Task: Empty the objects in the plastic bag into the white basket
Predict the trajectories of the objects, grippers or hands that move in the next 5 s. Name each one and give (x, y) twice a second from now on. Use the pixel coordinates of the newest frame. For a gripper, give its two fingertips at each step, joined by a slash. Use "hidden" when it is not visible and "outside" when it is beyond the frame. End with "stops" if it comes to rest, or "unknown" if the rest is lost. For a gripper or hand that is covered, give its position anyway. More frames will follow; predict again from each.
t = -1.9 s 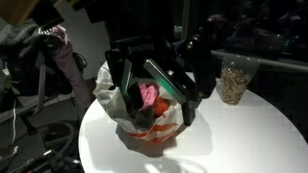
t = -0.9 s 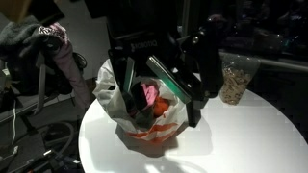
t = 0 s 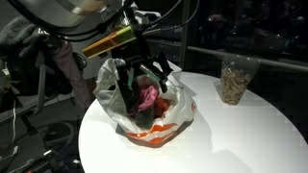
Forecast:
white and red plastic bag: (145, 103) (145, 103) (142, 103) (142, 103) (142, 103) (143, 104) (145, 106) (143, 107) (148, 104) (152, 103) (152, 104)
pink cloth: (145, 99) (145, 99) (142, 99) (142, 99) (142, 101) (143, 104) (144, 106) (144, 108) (154, 100) (159, 88) (154, 74)
black fabric item: (132, 97) (130, 97) (123, 95) (122, 97) (124, 98) (126, 100) (128, 102) (123, 100) (132, 87) (137, 71) (131, 55)
orange plush with green leaves: (152, 112) (152, 112) (150, 111) (150, 111) (150, 112) (151, 114) (151, 116) (153, 121) (159, 122) (163, 125) (163, 131)
gripper: (165, 92)/(139, 96) (152, 94)/(131, 92) (128, 94)/(107, 87) (132, 100)/(111, 94) (144, 104)/(123, 101) (146, 106)/(134, 105) (143, 108)/(141, 107) (135, 105)/(133, 105) (148, 83)/(145, 84) (163, 68)/(161, 69) (161, 44)/(159, 45)

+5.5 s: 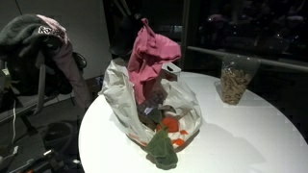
white and red plastic bag: (152, 106) (152, 106) (154, 107) (154, 107) (154, 107) (154, 107) (154, 107) (154, 107) (153, 108) (152, 112) (152, 112)
pink cloth: (150, 59) (131, 39) (125, 34) hidden hidden hidden hidden hidden hidden hidden hidden
black fabric item: (124, 37) (109, 19) (108, 17) hidden hidden hidden hidden hidden hidden hidden hidden
gripper: (142, 27)/(140, 28) (121, 2)/(120, 4) (120, 6)/(119, 7) (123, 42)/(122, 42) (128, 45)/(121, 49) (151, 29)/(137, 40) (187, 53)/(164, 66) (183, 108)/(155, 112) (164, 91)/(142, 97) (145, 97)/(124, 96) (146, 96)/(125, 96)

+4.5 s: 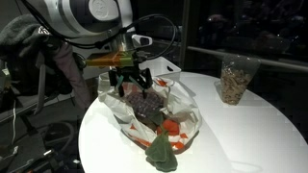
white and red plastic bag: (152, 112) (152, 112) (154, 113) (156, 118) (158, 121) (158, 121) (156, 117) (152, 110) (149, 102) (147, 99) (146, 99)
orange plush with green leaves: (163, 140) (163, 140) (163, 142) (163, 145) (163, 148) (165, 147) (173, 137) (179, 118) (177, 103) (158, 74) (146, 39)
brown plush animal: (154, 124) (154, 124) (154, 124) (155, 129) (156, 133) (158, 132) (160, 125) (157, 110) (145, 94) (133, 60) (126, 24)
gripper: (145, 97)/(124, 96) (146, 97)/(125, 96) (159, 108)/(140, 100) (158, 129)/(140, 119) (158, 135)/(144, 128) (154, 134)/(149, 131) (162, 122)/(161, 121) (170, 98)/(168, 98) (159, 79)/(158, 80) (141, 41)/(140, 43) outside

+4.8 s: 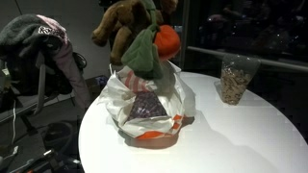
white and red plastic bag: (147, 100) (146, 97) (146, 96) (146, 96) (146, 96) (147, 100) (148, 108) (149, 112) (150, 110) (149, 106) (149, 106)
orange plush with green leaves: (151, 42) (138, 35) (132, 49) hidden hidden hidden hidden hidden hidden hidden hidden
brown plush animal: (129, 25) (121, 23) (122, 41) hidden hidden hidden hidden hidden hidden hidden hidden
purple checkered cloth: (147, 108) (147, 108) (147, 108) (147, 108) (147, 108) (147, 109) (149, 113) (150, 115) (150, 113) (150, 110) (150, 111)
gripper: (134, 7)/(133, 10) (121, 1)/(120, 3) (124, 29)/(123, 29) (131, 64)/(130, 65) (138, 68)/(130, 72) (145, 53)/(129, 57) (143, 85)/(121, 81) (128, 108)/(104, 96) (143, 112)/(124, 100) (151, 96)/(134, 86) (151, 93)/(135, 85)

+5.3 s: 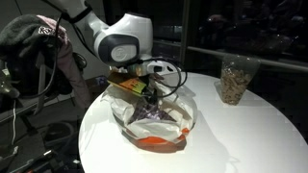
white and red plastic bag: (149, 110) (146, 115) (143, 120) (144, 121) (144, 121) (145, 118) (146, 110) (145, 102) (145, 98) (145, 99) (145, 102)
purple checkered cloth: (151, 113) (143, 121) (136, 127) (136, 127) (136, 126) (138, 123) (141, 115) (139, 98) (134, 68) (130, 49) (124, 38)
gripper: (148, 107)/(132, 100) (134, 125)/(116, 118) (128, 119)/(109, 117) (131, 116)/(114, 117) (130, 120)/(124, 120) (133, 122)/(131, 122) (142, 111)/(141, 111) (135, 88)/(133, 88) (135, 35)/(133, 36) outside outside

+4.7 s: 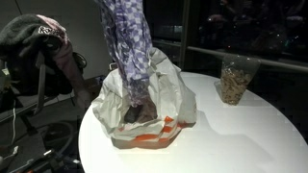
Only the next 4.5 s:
white and red plastic bag: (145, 99) (146, 103) (146, 107) (145, 110) (145, 114) stops
purple checkered cloth: (128, 41) (121, 35) (119, 34) (127, 42) (134, 49) (138, 58) (139, 69) (140, 74) stops
gripper: outside outside outside (124, 8)/(123, 8) (142, 23)/(141, 24) (156, 49)/(155, 50) (156, 66)/(152, 68) (162, 59)/(149, 62) (170, 54)/(148, 58) (163, 70)/(137, 70)

